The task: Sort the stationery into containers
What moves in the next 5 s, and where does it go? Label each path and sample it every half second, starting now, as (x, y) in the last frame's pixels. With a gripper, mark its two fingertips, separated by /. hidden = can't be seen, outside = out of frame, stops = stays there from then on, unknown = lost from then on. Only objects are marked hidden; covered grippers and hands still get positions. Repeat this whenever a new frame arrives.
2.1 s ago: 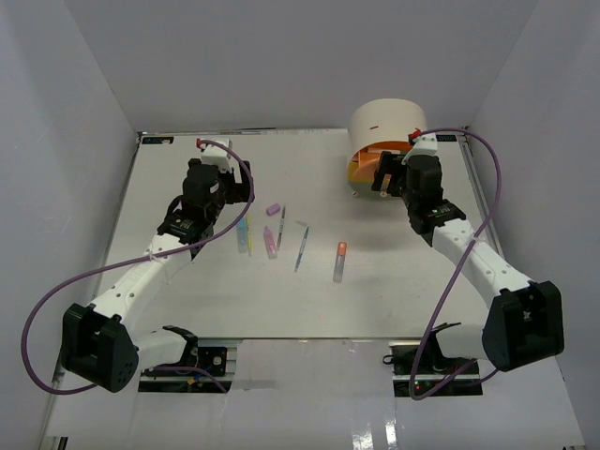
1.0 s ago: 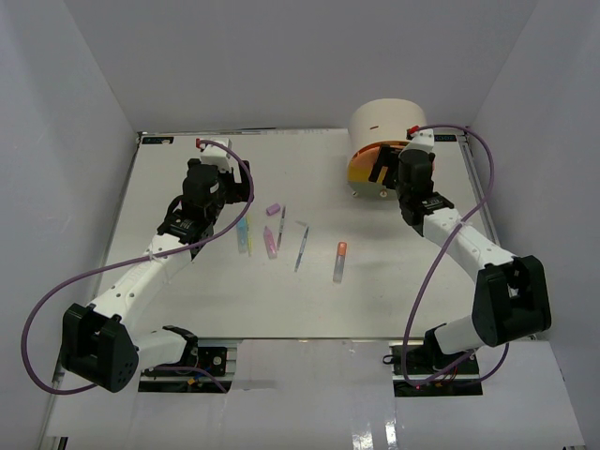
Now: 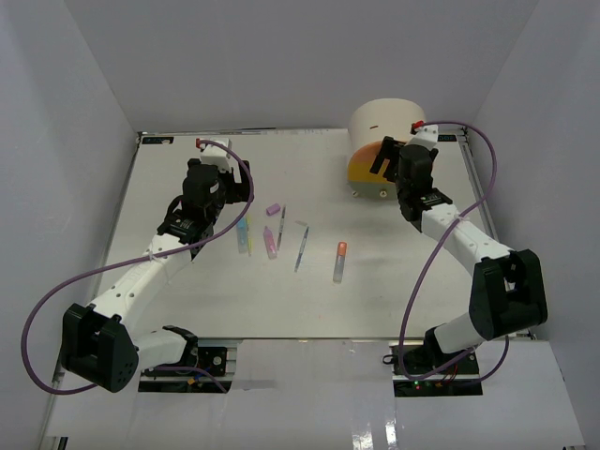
yellow drawer: (389, 172) (389, 172) (389, 172) (389, 172) (389, 172) (389, 172) (389, 172) (389, 174) (392, 180) stops
robot's right gripper: (379, 155)/(408, 162) (384, 161)/(413, 168) (392, 182)/(417, 192) (385, 182)/(407, 192) (385, 175)/(399, 182) (385, 174)/(395, 179) (388, 173)/(392, 176) (388, 177)/(393, 179) (391, 191)/(396, 193) (392, 196)/(396, 198) (390, 197)/(395, 199)

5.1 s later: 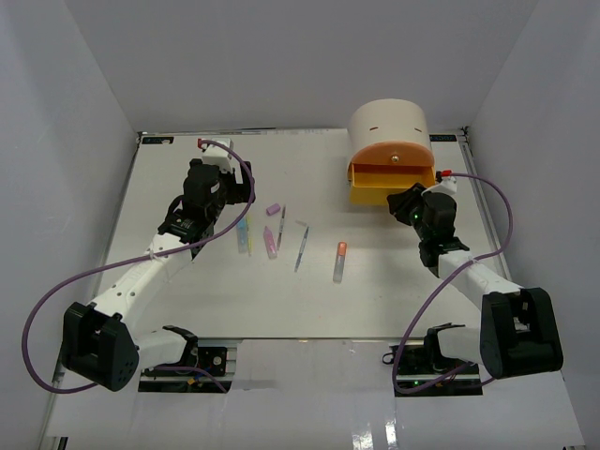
thin yellow pen: (248, 235) (248, 235) (248, 235) (248, 235) (248, 235) (249, 235) (250, 234) (252, 234) (254, 234) hidden (308, 208)
robot's left gripper: (221, 176)/(252, 179) (222, 177)/(253, 180) (224, 185)/(254, 184) (239, 219)/(265, 213) (248, 232)/(265, 228) (245, 238)/(261, 235) (246, 239)/(257, 237) (251, 236)/(255, 235) (253, 237)/(255, 237) (276, 215)/(277, 215) (299, 216)/(300, 217)
robot's right gripper: (390, 197)/(394, 199) (387, 199)/(398, 204) (390, 198)/(415, 206) (389, 215)/(415, 218) (383, 232)/(409, 232) (382, 233)/(407, 232) (382, 235)/(407, 234) (382, 235)/(407, 234) (382, 235)/(407, 234) (367, 229)/(389, 225) (334, 204)/(352, 196)

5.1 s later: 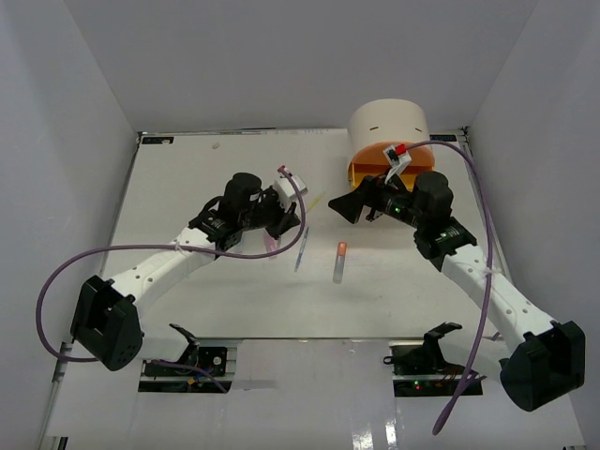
thin yellow pen: (308, 208) (304, 217) (305, 215) (319, 205) (383, 173) (399, 181) hidden hidden hidden hidden hidden
thin grey-purple pen: (281, 227) (281, 227) (281, 227) (281, 227) (281, 227) (281, 227) (281, 227) (281, 227) (281, 227) (285, 223) (296, 205)
robot's left gripper: (299, 219)/(300, 220) (299, 219)/(300, 220) (298, 222)/(299, 223) (288, 206)/(305, 232) (267, 202)/(293, 216) (263, 203)/(290, 214) (263, 208)/(291, 215) (269, 225)/(292, 227) (275, 230)/(290, 232) (281, 229)/(283, 229) (290, 211)/(291, 212)
robot's right gripper: (329, 202)/(347, 194) (311, 205)/(324, 199) (310, 204)/(313, 203) (321, 194)/(323, 193) (401, 161)/(402, 161) (396, 172)/(405, 175) (408, 165)/(435, 172) (414, 188)/(441, 193) (404, 197)/(430, 200) (403, 199)/(430, 201) (385, 204)/(410, 200)

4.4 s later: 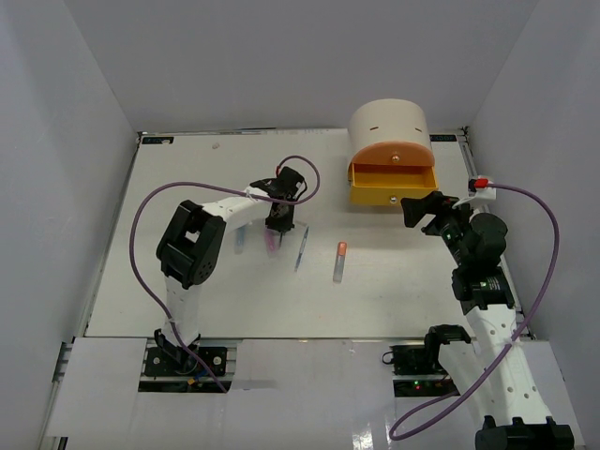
thin grey-purple pen: (282, 227) (293, 209) (305, 205) (302, 218) (303, 217) (310, 211) (385, 169) (386, 183) hidden hidden hidden
robot's left gripper: (280, 229)/(284, 230) (286, 221)/(288, 221) (299, 213)/(300, 215) (301, 219)/(302, 221) (303, 217)/(304, 219) (299, 209)/(309, 226) (282, 199)/(306, 217) (275, 204)/(301, 218) (273, 203)/(299, 216) (246, 196)/(274, 198) (232, 193)/(260, 190)
robot's right gripper: (404, 198)/(430, 201) (396, 201)/(422, 200) (345, 203)/(364, 192) (307, 207)/(324, 198) (308, 205)/(312, 202) (315, 199)/(316, 198) (395, 160)/(397, 160) (404, 167)/(409, 169) (412, 162)/(440, 168) (324, 213)/(352, 204) (293, 255)/(322, 245)

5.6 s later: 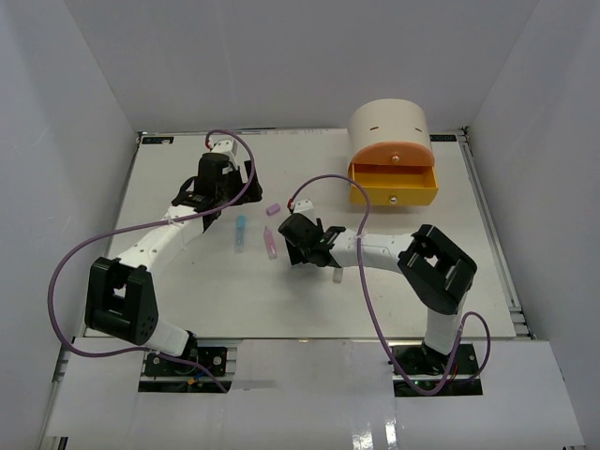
thin blue pen: hidden hidden hidden (319, 237) (313, 212) (308, 208) (308, 210) (306, 208) (301, 209) (295, 209) (273, 207)
robot's left gripper: (232, 192)/(260, 189) (232, 192)/(260, 189) (234, 192)/(262, 190) (250, 197)/(275, 194) (276, 200)/(295, 201) (300, 210)/(315, 214) (306, 203)/(318, 206) (310, 206)/(317, 208) (315, 210)/(317, 211) (307, 214)/(308, 214) (247, 192)/(249, 192)
robot's right gripper: (295, 253)/(313, 248) (302, 257)/(314, 254) (317, 262)/(319, 262) (322, 245)/(323, 245) (318, 232)/(319, 231) (311, 225)/(312, 225) (308, 223)/(309, 223) (307, 223)/(308, 222) (306, 224)/(307, 223) (298, 236)/(321, 225) (299, 224)/(323, 209)

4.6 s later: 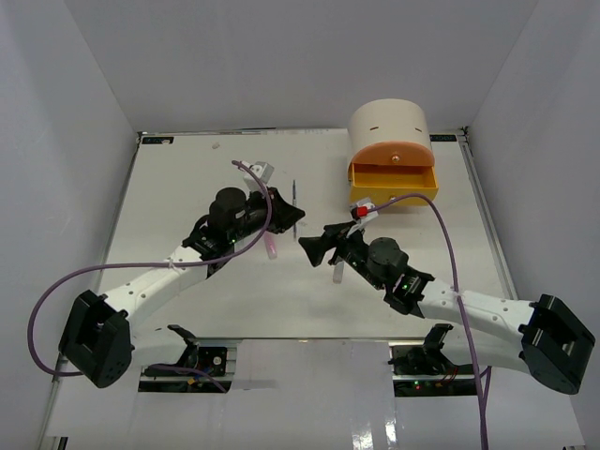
thin blue pen: (294, 209) (268, 206) (243, 204) (232, 202) (236, 203) (243, 205) (262, 204) (276, 207) (279, 214) stops
small clear pen cap: (301, 223) hidden hidden hidden hidden hidden (313, 169) (307, 172) (295, 177) (286, 184) (283, 188)
robot's left gripper: (301, 210)/(303, 211) (245, 194)/(247, 194) (239, 207)/(241, 208) (236, 205)/(238, 205) (236, 205)/(239, 205) (244, 206)/(246, 207) (272, 211)/(273, 213) (288, 211)/(290, 213) (288, 218)/(289, 220) stops
robot's right gripper: (300, 238)/(323, 226) (297, 221)/(321, 205) (290, 223)/(301, 209) (292, 225)/(299, 216) (296, 224)/(299, 220) (305, 227)/(305, 227) (307, 165)/(307, 165) (308, 167)/(308, 167) (295, 169)/(295, 168) (285, 177)/(285, 177) (281, 181)/(282, 181)

